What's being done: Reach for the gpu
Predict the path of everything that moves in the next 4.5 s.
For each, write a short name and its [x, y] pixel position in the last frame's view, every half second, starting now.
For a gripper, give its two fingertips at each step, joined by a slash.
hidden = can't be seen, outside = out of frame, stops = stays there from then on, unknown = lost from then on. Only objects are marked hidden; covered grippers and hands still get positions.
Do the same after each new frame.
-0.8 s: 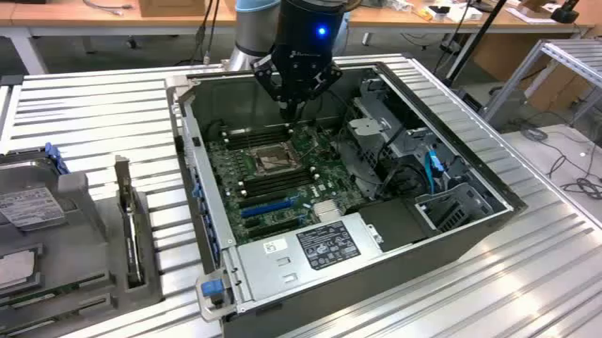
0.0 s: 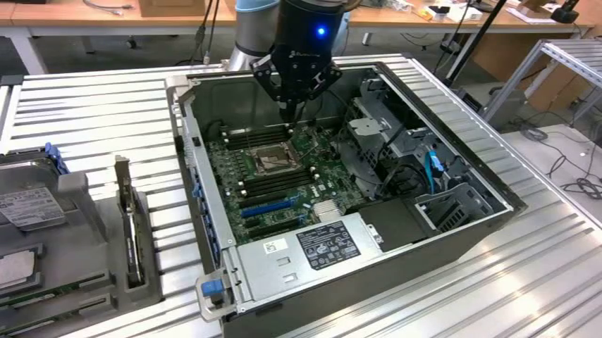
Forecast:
black robot gripper: [285, 119]/[291, 120] [284, 119]/[290, 120] [286, 119]/[292, 120] [293, 119]/[299, 119] [302, 118]/[307, 119] [299, 119]/[305, 120] [279, 121]/[285, 122] [283, 120]/[288, 121] [291, 119]/[297, 120] [300, 118]/[306, 119]

